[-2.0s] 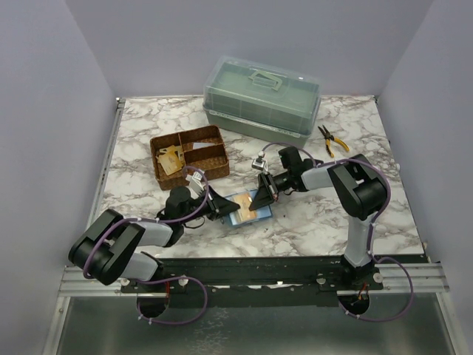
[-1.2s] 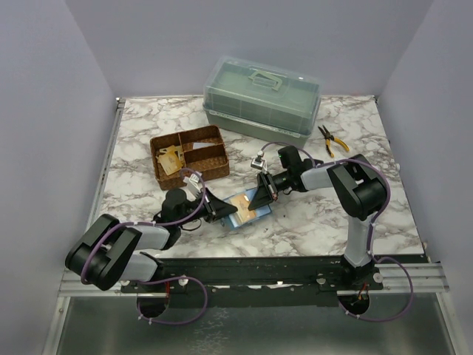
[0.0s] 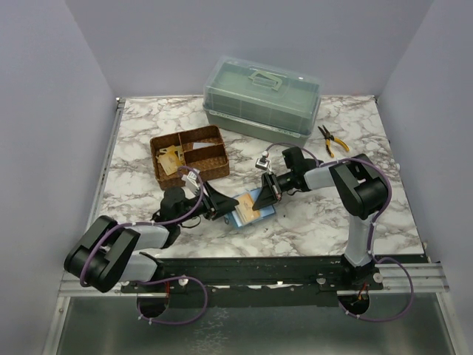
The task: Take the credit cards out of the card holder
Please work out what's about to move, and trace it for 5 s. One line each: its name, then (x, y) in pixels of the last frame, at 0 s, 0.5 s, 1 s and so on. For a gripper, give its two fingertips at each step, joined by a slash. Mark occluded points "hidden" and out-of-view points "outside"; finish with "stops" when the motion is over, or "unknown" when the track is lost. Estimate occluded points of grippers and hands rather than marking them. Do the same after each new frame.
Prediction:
robot's left gripper: (235, 207)/(238, 201) (236, 208)/(240, 202) (243, 204)/(245, 201) (248, 205)/(248, 205) (249, 207)/(249, 207) (246, 208)/(246, 208) (241, 210)/(241, 210) (249, 206)/(249, 206) (250, 209)/(250, 209) (251, 209)/(251, 209) (245, 210)/(245, 210)

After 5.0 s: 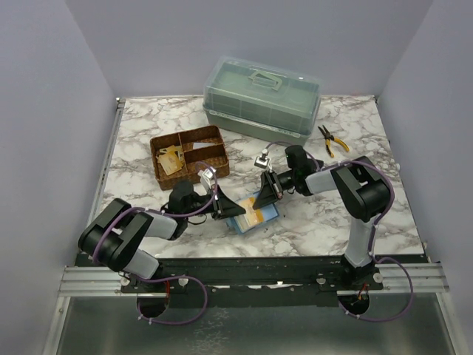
gold credit card: (251, 212) (258, 206) (262, 200) (264, 198) (264, 196) (264, 195) (264, 195) (264, 196) (264, 198) (258, 197) (235, 185)
gold credit card: hidden hidden (240, 221) (245, 219) (247, 217) stops
robot's left gripper: (245, 210)/(245, 210) (242, 211)/(242, 211) (244, 211)/(244, 211) (251, 211)/(256, 207) (263, 204)/(268, 200) (259, 198)/(265, 193) (242, 199)/(250, 192) (238, 191)/(246, 184) (258, 192)/(261, 189) (258, 192)/(258, 192) (231, 179)/(231, 179)
robot's right gripper: (254, 207)/(254, 207) (261, 201)/(261, 201) (266, 193)/(266, 193) (266, 194)/(266, 194) (267, 191)/(267, 191) (267, 191)/(267, 191) (267, 191)/(267, 191) (266, 193)/(266, 193) stops

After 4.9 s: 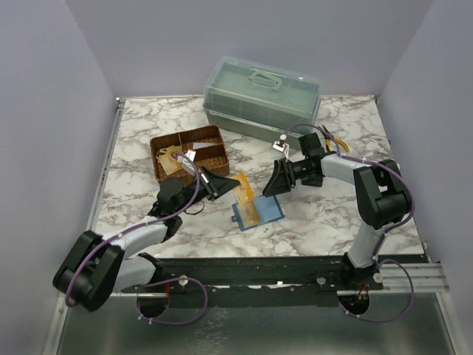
gold credit card: (242, 188) (214, 177) (193, 171) (174, 160) (166, 151) (170, 155) (171, 160) stops
robot's left gripper: (239, 182)/(239, 182) (210, 171)/(210, 171) (188, 165)/(188, 165) (162, 146)/(162, 146) (161, 141)/(161, 141) (166, 148)/(166, 147) (152, 140)/(164, 133) (165, 155)/(175, 141) (210, 191)/(220, 181) (239, 216)/(251, 207) (241, 215)/(249, 209)
robot's right gripper: (265, 195)/(262, 193) (265, 195)/(263, 192) (265, 196)/(264, 192) (265, 196)/(264, 193) (265, 195)/(264, 192) (265, 195)/(264, 192) (265, 195)/(264, 192) (266, 196)/(264, 191) (261, 208)/(259, 201) (256, 213)/(259, 212) (254, 208)/(256, 208)

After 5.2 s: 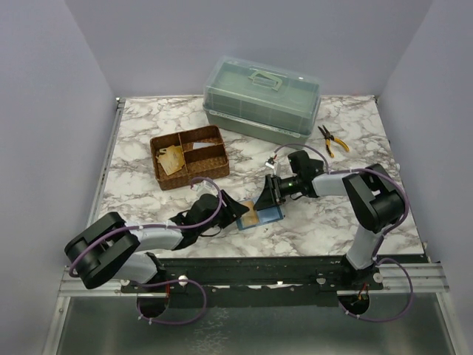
robot's left gripper: (240, 214)/(248, 208) (238, 214)/(246, 208) (235, 215)/(242, 210) (237, 214)/(242, 211) (239, 214)/(241, 212) (244, 214)/(245, 212) (232, 217)/(240, 210) (235, 207)/(243, 201) (244, 209)/(251, 204) (247, 209)/(253, 203) (253, 206)/(253, 206)

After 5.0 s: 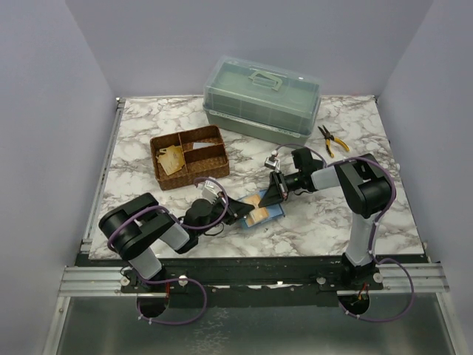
blue card holder: (261, 209) (257, 212) (252, 216) (249, 218) (247, 220) stops
gold credit card: (256, 209) (252, 211) (256, 206) (258, 204) (260, 201) (262, 198) (265, 194) stops
robot's left gripper: (253, 206)/(253, 206) (248, 209)/(248, 209) (241, 212)/(241, 212) (241, 213)/(241, 213) (250, 212)/(252, 209) (252, 209)/(256, 204) (246, 201)/(252, 196) (250, 198)/(256, 194) (255, 193)/(262, 190) stops
robot's right gripper: (259, 206)/(259, 206) (256, 209)/(256, 209) (260, 205)/(260, 205) (265, 200)/(265, 200) (265, 199)/(265, 199) (267, 193)/(267, 193) stops

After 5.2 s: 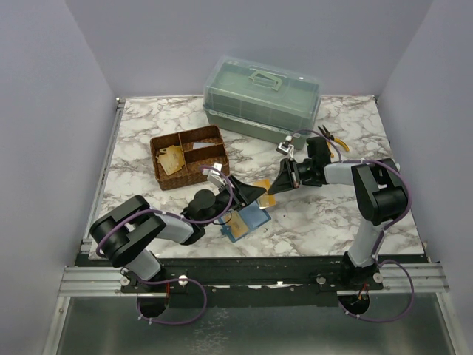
gold credit card: (265, 193) (265, 194) (264, 195) (262, 196) (220, 179) (175, 159) (169, 157) (171, 160) stops
robot's left gripper: (259, 192)/(265, 189) (259, 192)/(265, 189) (260, 191)/(264, 189) (259, 192)/(259, 192) (218, 175)/(218, 175) (162, 162)/(162, 162) (161, 150)/(161, 150) (156, 151)/(167, 142) (161, 160)/(172, 145) (201, 181)/(211, 172) (225, 197)/(238, 190)

